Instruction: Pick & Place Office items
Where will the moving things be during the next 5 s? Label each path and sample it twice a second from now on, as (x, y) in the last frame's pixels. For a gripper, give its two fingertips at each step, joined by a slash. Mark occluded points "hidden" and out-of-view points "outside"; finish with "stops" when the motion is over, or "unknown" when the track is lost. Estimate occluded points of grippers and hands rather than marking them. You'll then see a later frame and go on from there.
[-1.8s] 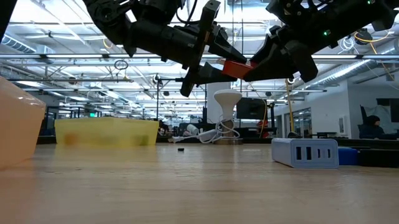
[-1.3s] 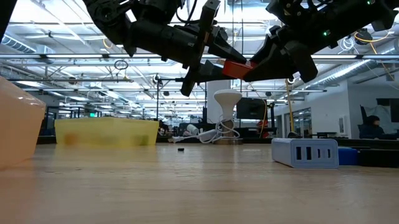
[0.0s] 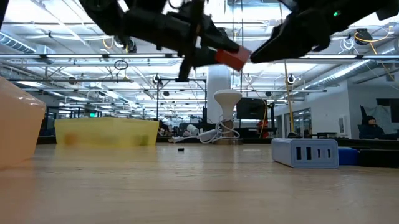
red charger block: (234, 57) (205, 58) (176, 59) (161, 61) (155, 68) (134, 80) (114, 94) (106, 103) (104, 110) hidden hidden
robot's left gripper: (234, 60)/(238, 50) (197, 56)/(201, 48) (172, 63)/(175, 56) (163, 66)/(166, 59) (160, 68)/(164, 63) (134, 81)/(141, 78) (110, 95)/(118, 92) (106, 102)/(114, 100) (102, 114)/(111, 112) (109, 114)/(117, 111) (112, 125)/(122, 123)
robot's right gripper: (256, 61)/(254, 60) (276, 27)/(268, 36) (289, 14)/(277, 27) (287, 43)/(278, 55) (286, 54)/(280, 66) (286, 56)/(280, 67) (286, 57)/(280, 68) (286, 57)/(280, 68) (284, 59)/(280, 69) (282, 64)/(279, 74) (282, 67)/(279, 76)

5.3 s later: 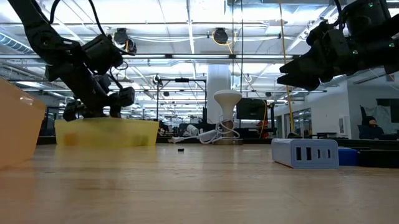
pale blue USB charging hub: (305, 153) (305, 153) (305, 153) (305, 153) (305, 153) (305, 153) (305, 153) (302, 137) (299, 117) (289, 98) (274, 79)
robot's left gripper: (112, 125)/(122, 123) (117, 109)/(129, 104) (136, 93)/(144, 87) (152, 75)/(158, 67) (151, 77)/(157, 69) (150, 82)/(156, 74) (147, 84)/(155, 75) (148, 84)/(154, 77) (147, 85)/(154, 77) (152, 80)/(157, 72) (157, 68)/(160, 60)
robot's right gripper: (282, 67)/(279, 76) (283, 70)/(280, 80) (292, 63)/(283, 76) (306, 56)/(290, 71) (289, 56)/(273, 67) (299, 103)/(270, 101) (307, 115)/(278, 114) (313, 161)/(279, 154) (308, 141)/(279, 138) (293, 82)/(268, 89) (274, 69)/(254, 74)

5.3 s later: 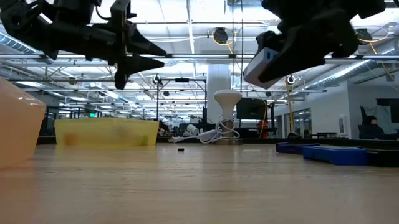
pale blue USB charging hub: (265, 68) (260, 72) (260, 72) (260, 70) (258, 68) (256, 66) (255, 72) (253, 78) (240, 74) (207, 67) (150, 86)
robot's left gripper: (165, 65)/(167, 55) (207, 78)/(211, 68) (233, 91)/(246, 66) (258, 82)/(272, 52) (260, 79)/(274, 49) (261, 75)/(269, 58) (262, 74)/(268, 59) (254, 78)/(260, 69) (247, 84)/(254, 77) (212, 66)/(219, 61) (153, 84)/(160, 81)
robot's right gripper: (261, 79)/(248, 77) (255, 87)/(250, 75) (254, 83)/(251, 68) (253, 82)/(251, 68) (251, 80)/(249, 66) (252, 80)/(250, 65) (251, 80)/(250, 66) (250, 77)/(250, 64) (261, 64)/(264, 54) (265, 71)/(268, 61) (264, 70)/(267, 61)

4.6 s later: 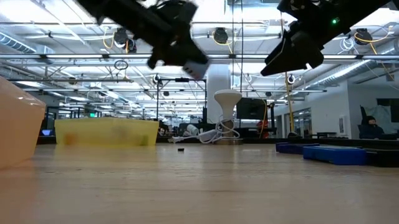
pale blue USB charging hub: (196, 67) (139, 91) (119, 98) (108, 108) (105, 89) (97, 100) (94, 108) hidden hidden hidden hidden
robot's left gripper: (202, 67)/(208, 62) (143, 88)/(150, 87) (121, 95)/(129, 94) (110, 105)/(118, 104) (109, 88)/(115, 85) (101, 99)/(107, 95) (94, 106)/(102, 102) (88, 111)/(103, 103) (125, 64)/(124, 47) (120, 32)/(109, 12) (167, 46)/(167, 36)
robot's right gripper: (265, 72)/(268, 62) (264, 70)/(267, 61) (265, 73)/(267, 64) (263, 71)/(266, 62) (263, 72)/(265, 65) (259, 68)/(262, 62) (259, 68)/(261, 62) (259, 68)/(261, 62) (265, 65)/(260, 65) (317, 44)/(284, 70) (295, 114)/(294, 116)

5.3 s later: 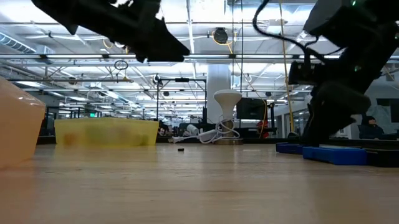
flat navy blue device: (297, 149) (297, 149) (290, 144) (273, 114) (248, 67) (245, 63) (245, 61) (245, 60) (244, 58) (243, 49) (223, 31)
robot's left gripper: (185, 60)/(190, 54) (185, 65)/(192, 60) (186, 65)/(192, 60) (188, 58)/(195, 48) (192, 54)/(199, 36) (227, 62)/(234, 41) (231, 66)/(239, 45) (235, 66)/(243, 45) (236, 65)/(242, 48) (235, 57)/(238, 51) (219, 30)/(222, 26)
robot's right gripper: (303, 141)/(304, 136) (306, 147)/(307, 142) (306, 146)/(306, 143) (289, 113)/(289, 112) (261, 74)/(260, 68) (259, 71)/(258, 65) (258, 67)/(256, 61) (258, 68)/(256, 61) (258, 67)/(256, 61) (257, 63)/(258, 60) (275, 30)/(273, 37)

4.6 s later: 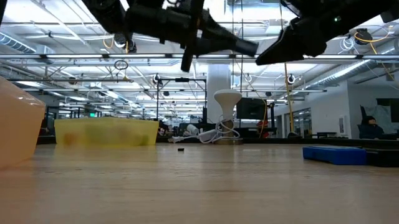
flat navy blue device: (243, 46) (218, 27) (133, 18) hidden hidden hidden hidden hidden hidden hidden hidden
flat black device: (382, 158) (382, 158) (382, 158) (382, 158) (382, 158) (382, 158) (382, 158) (382, 158) (370, 156) (346, 151) (343, 151)
robot's left gripper: (234, 49)/(236, 43) (212, 27)/(214, 23) (137, 11)/(134, 2) (22, 30)/(16, 16) outside outside outside (148, 53)/(151, 29) (180, 52)/(184, 30) stops
robot's right gripper: (259, 61)/(260, 59) (280, 26)/(276, 35) (286, 24)/(282, 34) (285, 26)/(282, 36) (285, 26)/(282, 36) (284, 31)/(281, 40) (313, 38)/(296, 48) outside/(349, 85) outside/(378, 143) (347, 134)/(328, 123) (341, 139)/(337, 136)

